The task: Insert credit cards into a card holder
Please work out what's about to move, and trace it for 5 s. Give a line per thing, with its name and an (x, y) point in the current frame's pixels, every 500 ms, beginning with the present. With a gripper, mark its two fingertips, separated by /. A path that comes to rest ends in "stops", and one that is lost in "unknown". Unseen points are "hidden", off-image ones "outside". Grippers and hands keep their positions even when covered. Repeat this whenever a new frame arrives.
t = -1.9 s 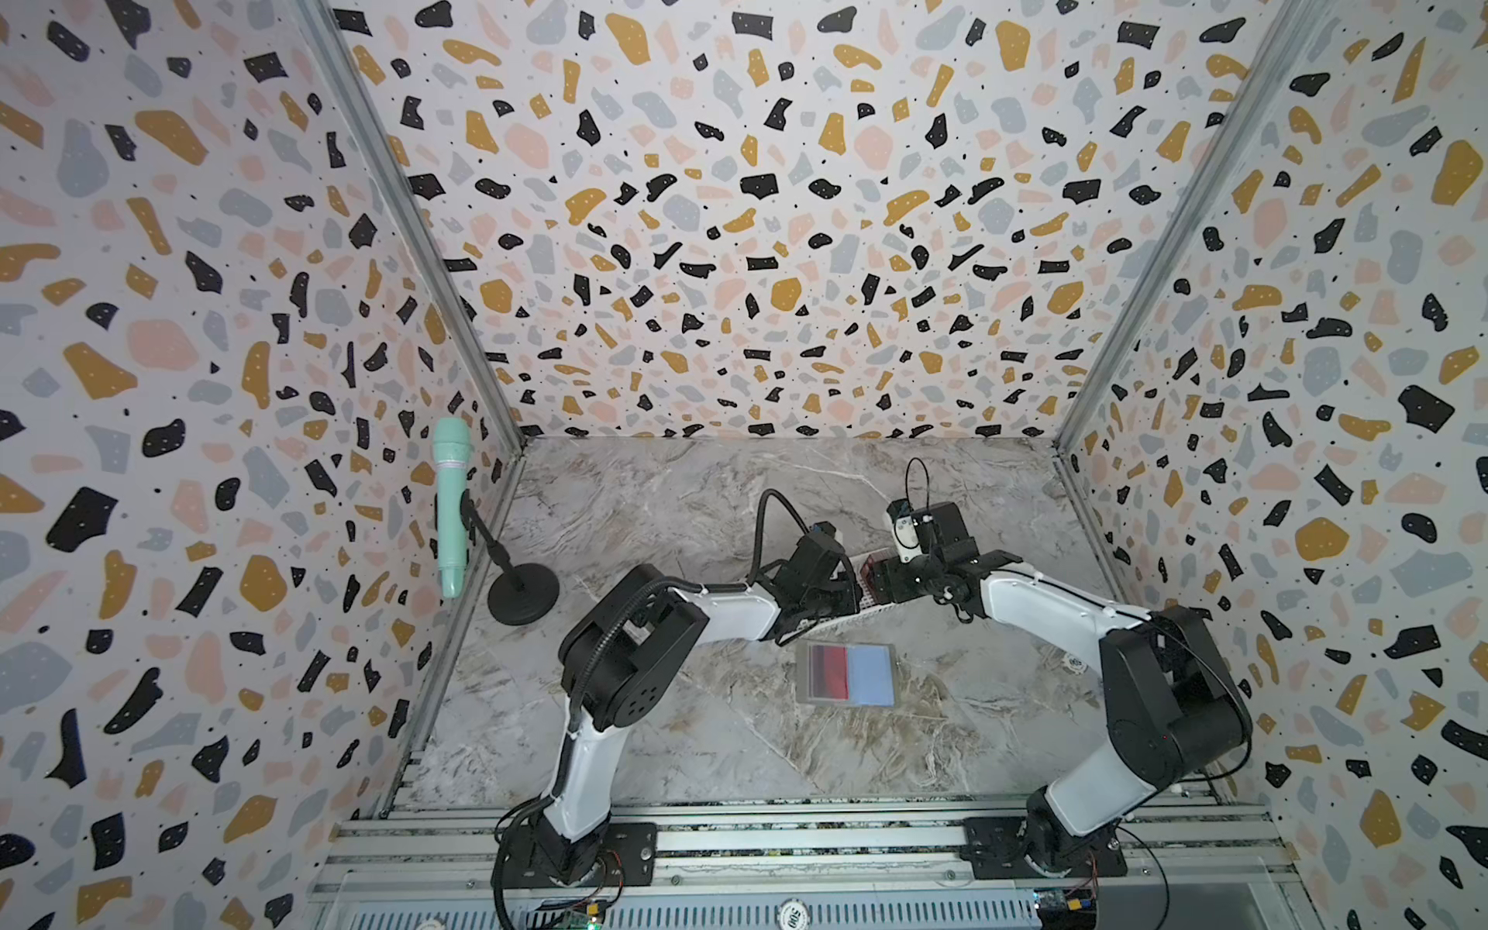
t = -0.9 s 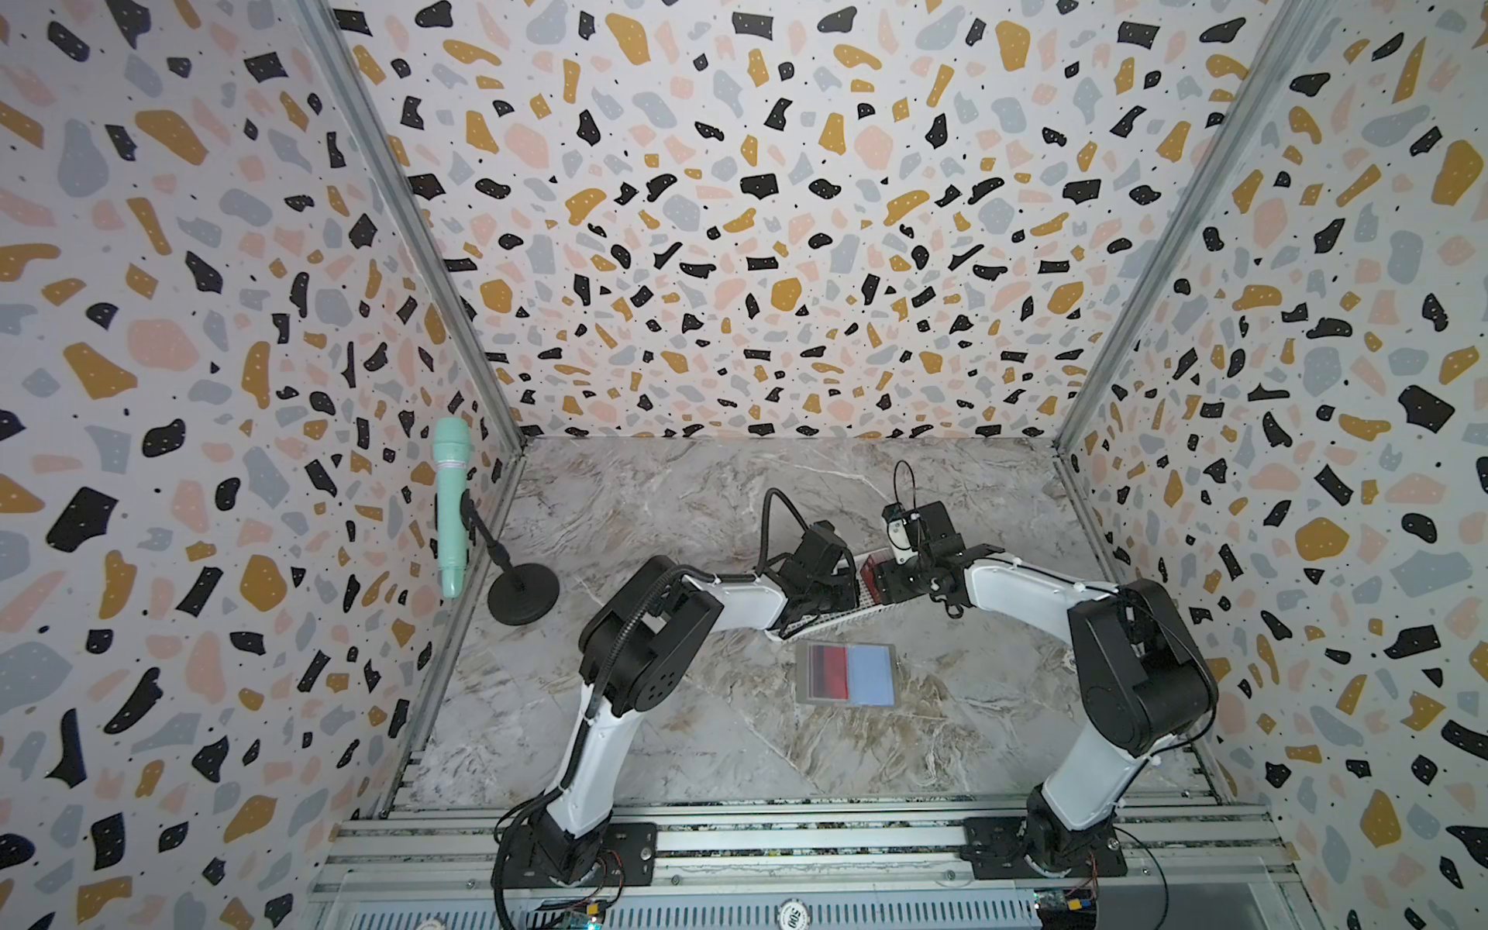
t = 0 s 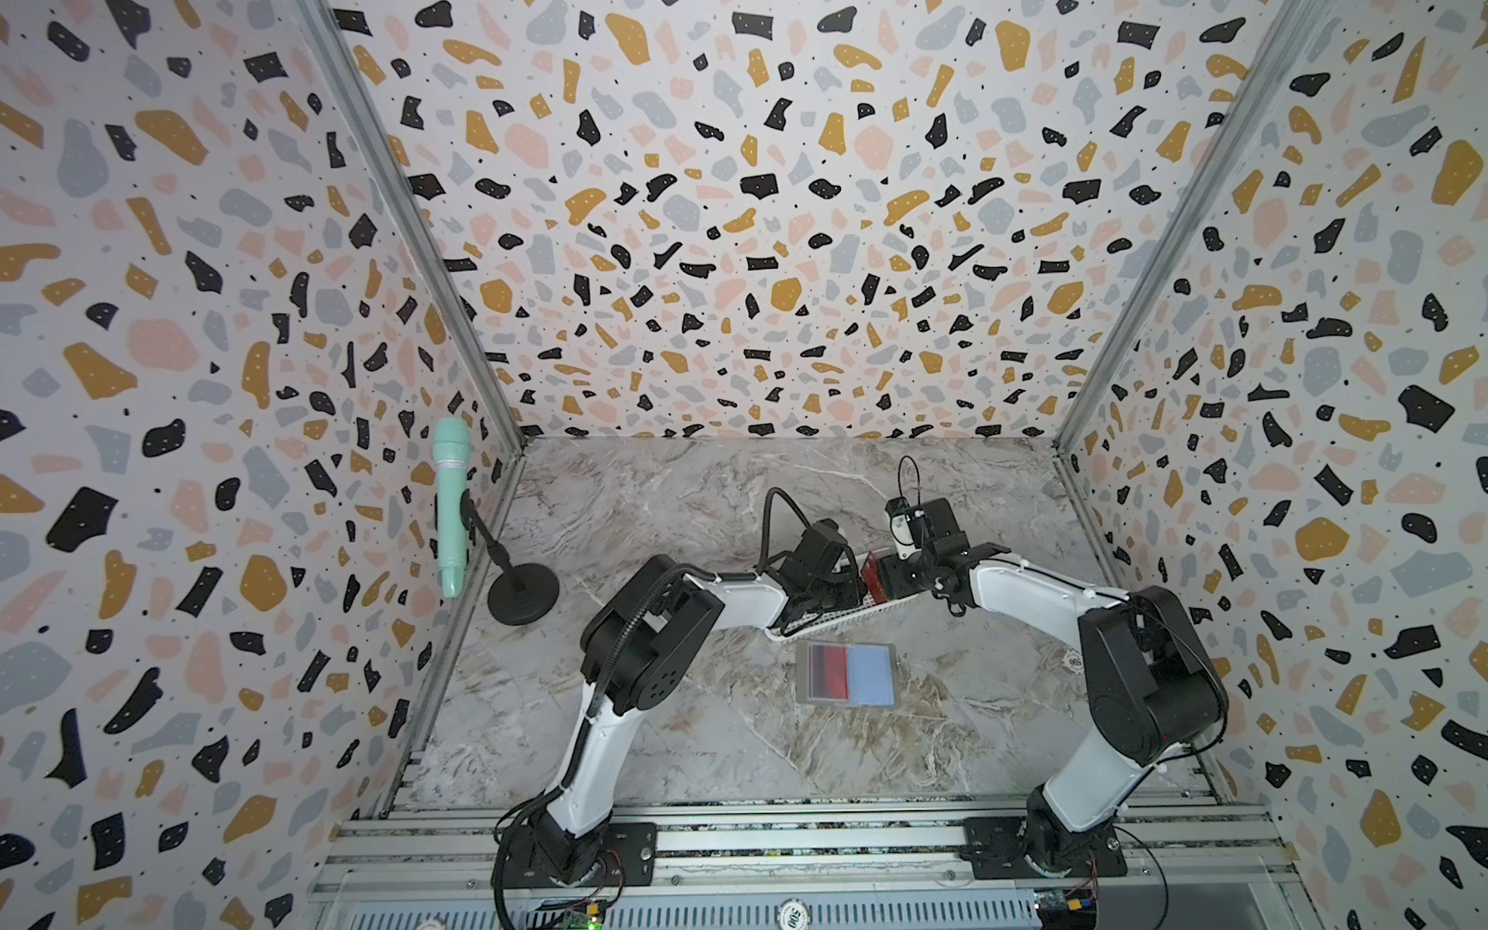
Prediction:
right gripper: (881, 567)/(888, 593) (881, 567)/(888, 593) (880, 569)/(887, 593) (879, 571)/(886, 594) (877, 577)/(883, 599) (875, 579)/(882, 600) (882, 577)/(887, 598) (891, 584)/(896, 600) (892, 593)/(897, 603) stops

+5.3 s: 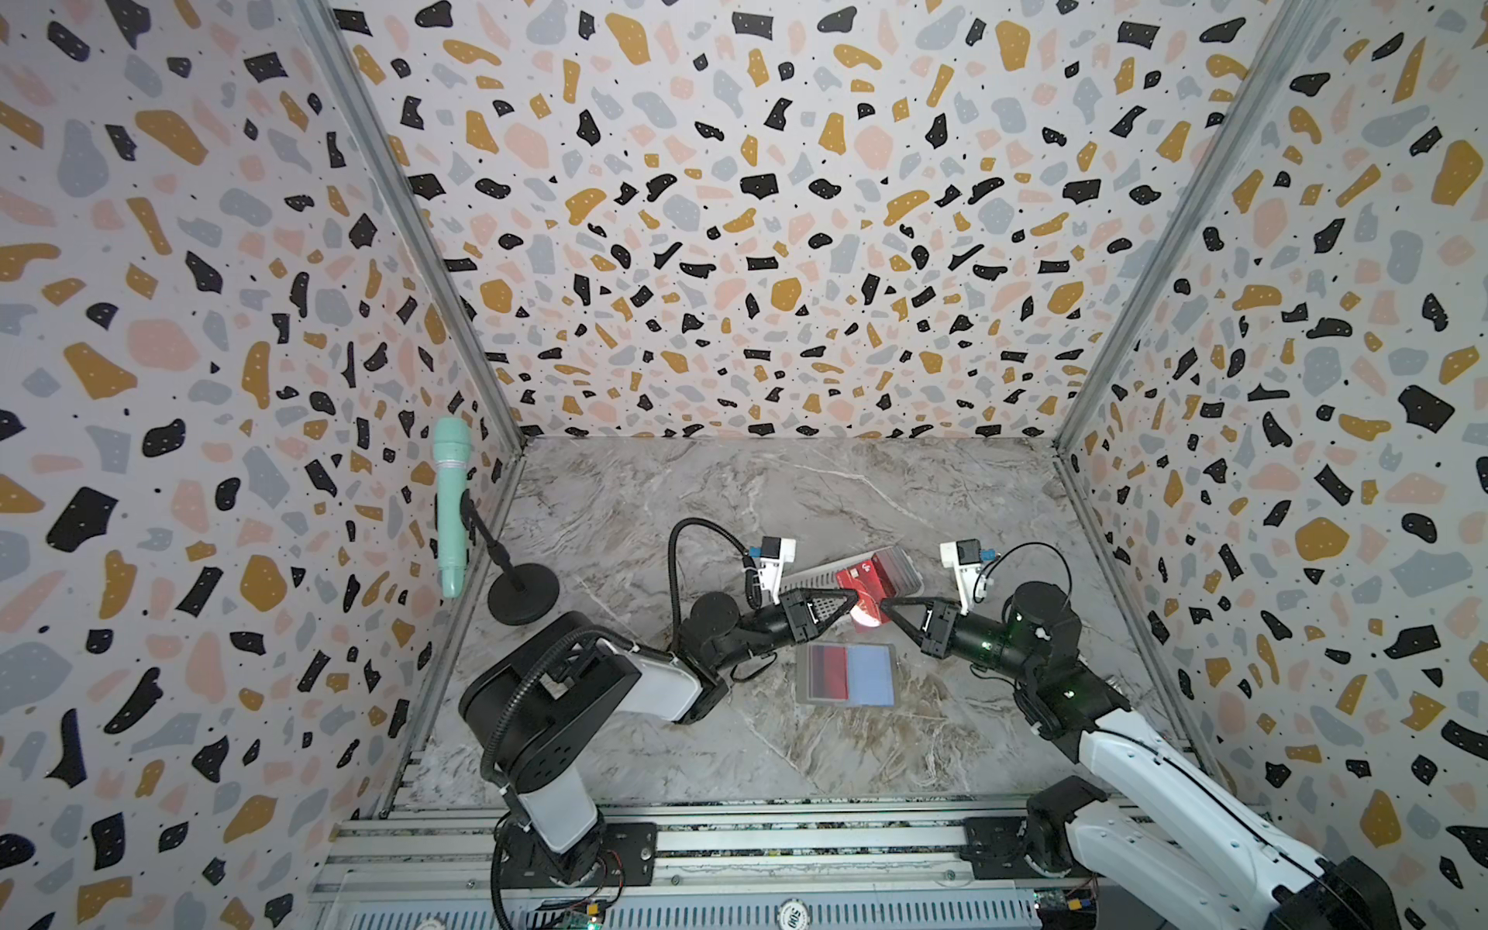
red credit card: (865, 595) (860, 607) (851, 630) (846, 646) (842, 651) (837, 663) stops
left gripper: (856, 593)/(853, 600) (851, 604)/(849, 611) (842, 628)/(839, 635) (842, 642)/(839, 649) (837, 644)/(835, 651) (832, 656)/(830, 663) stops
right gripper: (881, 602)/(886, 611) (872, 632)/(879, 644) (879, 672)/(888, 686) (886, 681)/(895, 695) stops

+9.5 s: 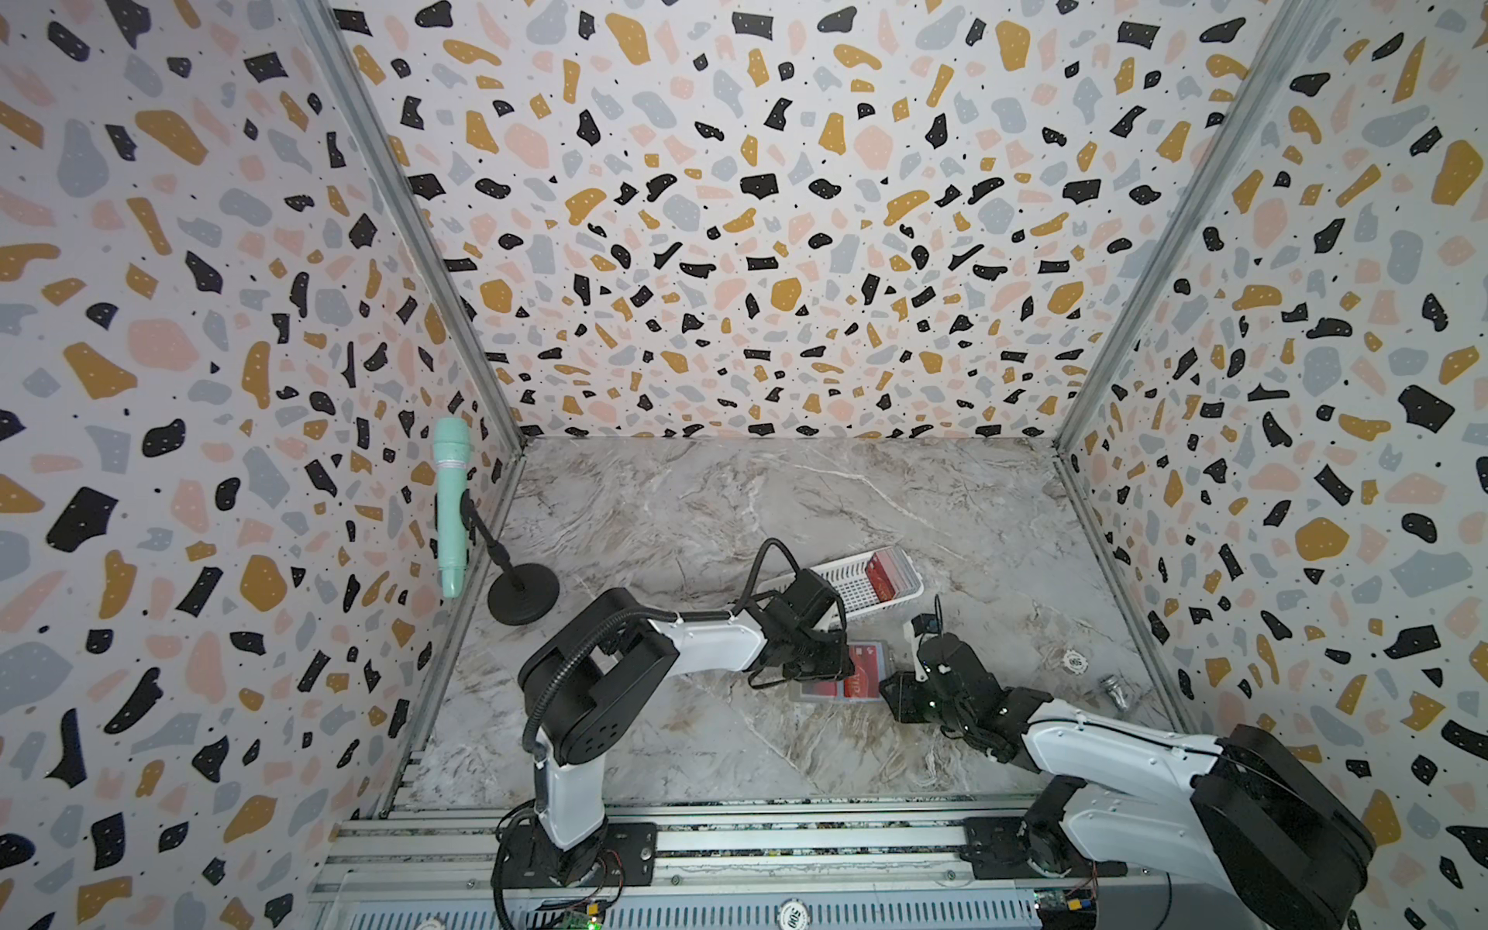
left gripper: (853, 665)/(849, 674) (847, 665)/(843, 676) (846, 665)/(842, 677) (846, 665)/(842, 677) (846, 669)/(842, 679) (852, 664)/(847, 673) (840, 667)/(835, 676) (824, 671)/(819, 681) (815, 674)/(810, 684) (826, 667)/(822, 676) (851, 654)/(845, 664)

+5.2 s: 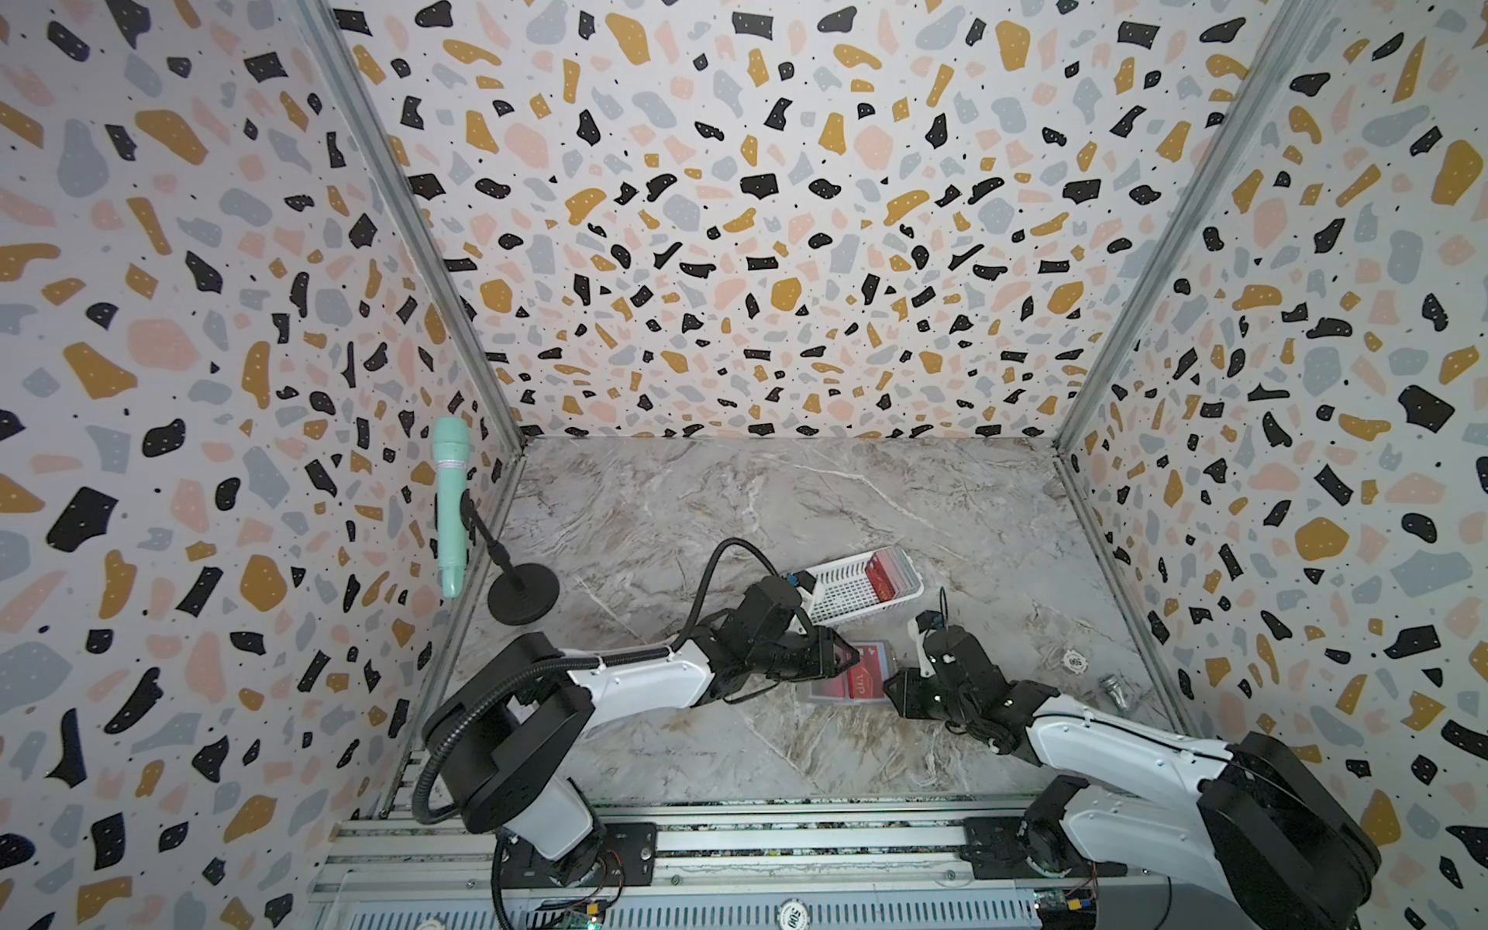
grey folding card holder: (851, 672) (850, 672) (849, 672) (849, 672) (862, 670) (875, 667) (884, 664) stops
left gripper: (860, 653)/(853, 663) (835, 659)/(830, 668) (818, 663)/(814, 672) (823, 667)/(818, 677) (860, 660)/(853, 669) (880, 662)/(873, 673) (898, 661)/(890, 671) (905, 661)/(897, 670) (900, 664)/(893, 673) (893, 666)/(886, 675) (888, 667)/(881, 677)
right gripper: (884, 681)/(890, 695) (884, 683)/(890, 695) (884, 684)/(890, 695) (884, 684)/(890, 695) (885, 684)/(892, 697) (896, 682)/(903, 696) (903, 683)/(910, 697) (916, 672)/(923, 688) (920, 660)/(928, 677) (916, 651)/(925, 671) (911, 647)/(919, 669)

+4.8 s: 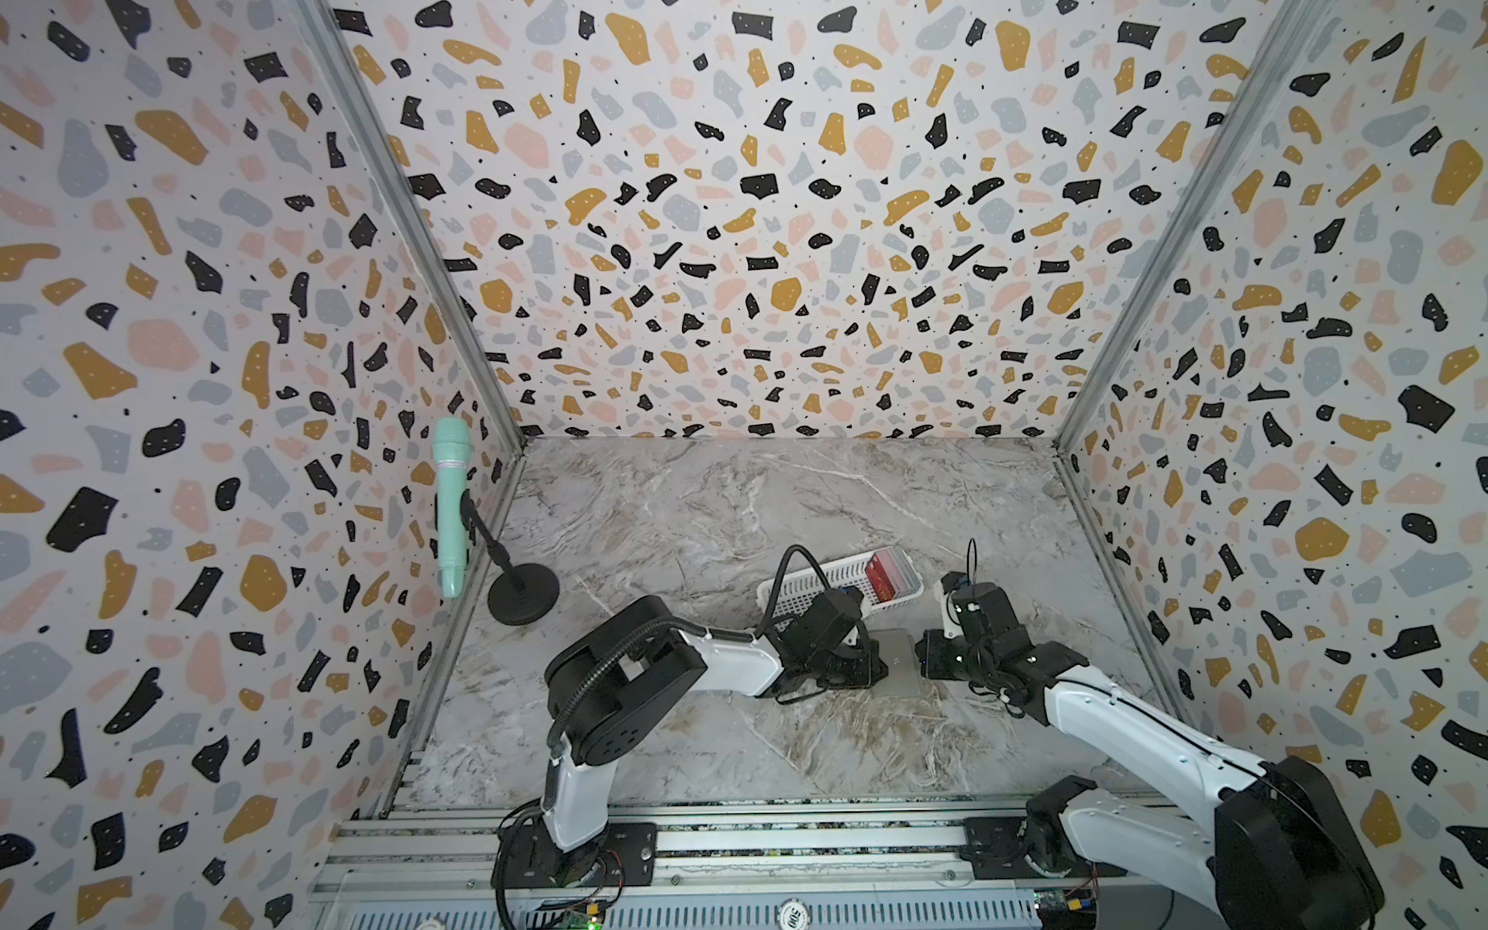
right gripper: (914, 646)/(923, 667) (907, 648)/(913, 671) (900, 649)/(902, 674) (895, 651)/(897, 677) (890, 651)/(893, 677) (888, 650)/(890, 675) (892, 652)/(895, 678) (897, 653)/(900, 678) stops

